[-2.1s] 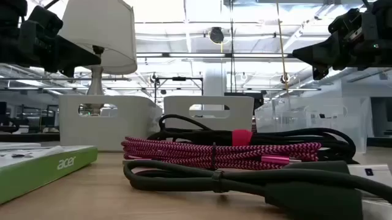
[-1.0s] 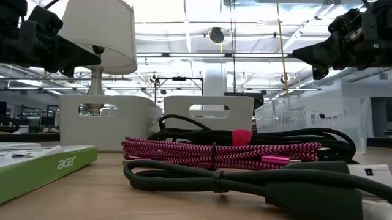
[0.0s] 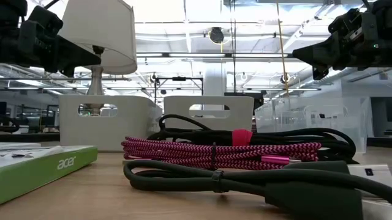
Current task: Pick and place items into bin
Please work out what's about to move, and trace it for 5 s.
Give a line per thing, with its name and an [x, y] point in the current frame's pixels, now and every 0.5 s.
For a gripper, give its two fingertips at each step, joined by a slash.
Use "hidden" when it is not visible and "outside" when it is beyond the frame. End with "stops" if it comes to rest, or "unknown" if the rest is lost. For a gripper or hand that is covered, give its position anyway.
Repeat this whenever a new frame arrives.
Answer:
robot's left gripper: [101, 61]/[100, 60] [101, 61]/[100, 60] [101, 61]/[100, 60] [101, 61]/[100, 60] [101, 61]/[100, 60] [101, 61]/[100, 60] [101, 37]/[100, 34] [94, 6]/[92, 4] [101, 10]/[99, 8] [101, 18]/[100, 16] [100, 12]/[99, 10]
robot's right gripper: [295, 64]/[295, 64] [295, 64]/[295, 64] [295, 64]/[295, 64] [295, 64]/[295, 64] [295, 64]/[295, 64] [295, 64]/[295, 64] [295, 62]/[295, 62] [296, 53]/[296, 53] [306, 16]/[301, 19] outside outside

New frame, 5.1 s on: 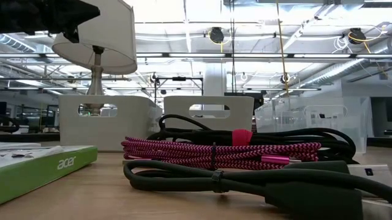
black charger with white label: hidden hidden hidden hidden hidden hidden hidden hidden [238, 45] [209, 80] hidden
robot's right gripper: outside outside/[343, 43] outside outside outside outside outside/[379, 65] [311, 37]/[296, 44] [256, 44]/[249, 48] [213, 91]/[210, 92] [216, 107]/[213, 107]

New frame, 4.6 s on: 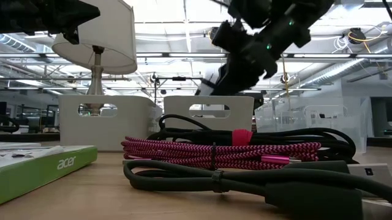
robot's right gripper: [212, 98]/[210, 99] [217, 107]/[214, 108] [217, 106]/[213, 108] [216, 104]/[212, 106] [320, 7]/[285, 25] outside outside outside outside outside outside

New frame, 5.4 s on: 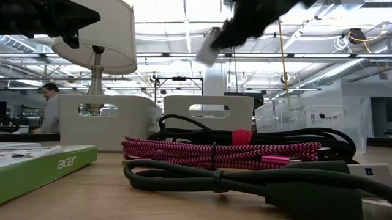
robot's left gripper: [101, 17]/[99, 15] [101, 17]/[100, 15] [101, 18]/[100, 15] [101, 17]/[100, 15] [101, 19]/[100, 17] [128, 38]/[128, 37] [188, 26]/[188, 26] [233, 20]/[235, 15] [234, 98]/[232, 97] [230, 101]/[227, 102] [224, 150]/[221, 162]
robot's right gripper: [216, 45]/[214, 48] [208, 108]/[207, 108] [212, 122]/[211, 122] [209, 112]/[208, 112] outside [290, 15]/[290, 15] [297, 23]/[297, 23] [299, 26]/[299, 27] [301, 22]/[301, 22] stops

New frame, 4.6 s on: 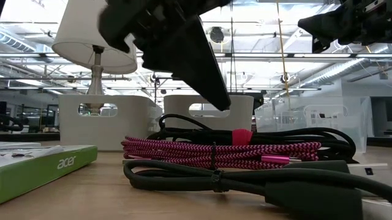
black cable bundle with red strap: [252, 142] [247, 143] [257, 128] [266, 111] [271, 86] [276, 62] [275, 57] [271, 68] [281, 86] [291, 98] [293, 94]
pink braided cable: [221, 155] [214, 155] [209, 157] [205, 159] stops
robot's left gripper: [230, 102]/[228, 104] [221, 153]/[218, 165] [218, 156]/[216, 159] [246, 108]/[246, 110] [274, 67]/[274, 67] [294, 23]/[296, 23] [260, 59]/[260, 61] [257, 69]/[256, 71] [270, 95]/[267, 98] [286, 87]/[282, 90] [287, 85]/[283, 89]
robot's right gripper: [300, 23]/[300, 23] [300, 20]/[300, 20] [300, 19]/[300, 19] [300, 20]/[300, 20] [300, 18]/[300, 18] [300, 15]/[300, 15] [304, 15]/[304, 15] [305, 18]/[305, 18] [305, 20]/[305, 20] stops

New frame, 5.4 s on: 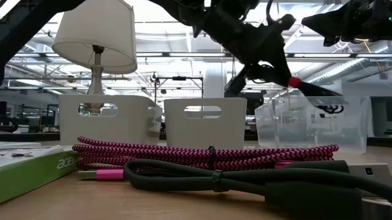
black cable bundle with red strap: [298, 87] [300, 108] [311, 135] [312, 139] stops
pink braided cable: [205, 159] [205, 159] [205, 159] [205, 159] [205, 159] [205, 158] [204, 157] [203, 156] [214, 81] [223, 27] [222, 30]
robot's left gripper: [292, 78]/[288, 83] [295, 71]/[284, 88] [286, 21]/[278, 45] outside [206, 65]/[187, 54] [253, 87]/[252, 68] [240, 132]/[236, 132] [235, 171]/[230, 182] [232, 119]/[230, 118] outside [236, 41]/[236, 41]

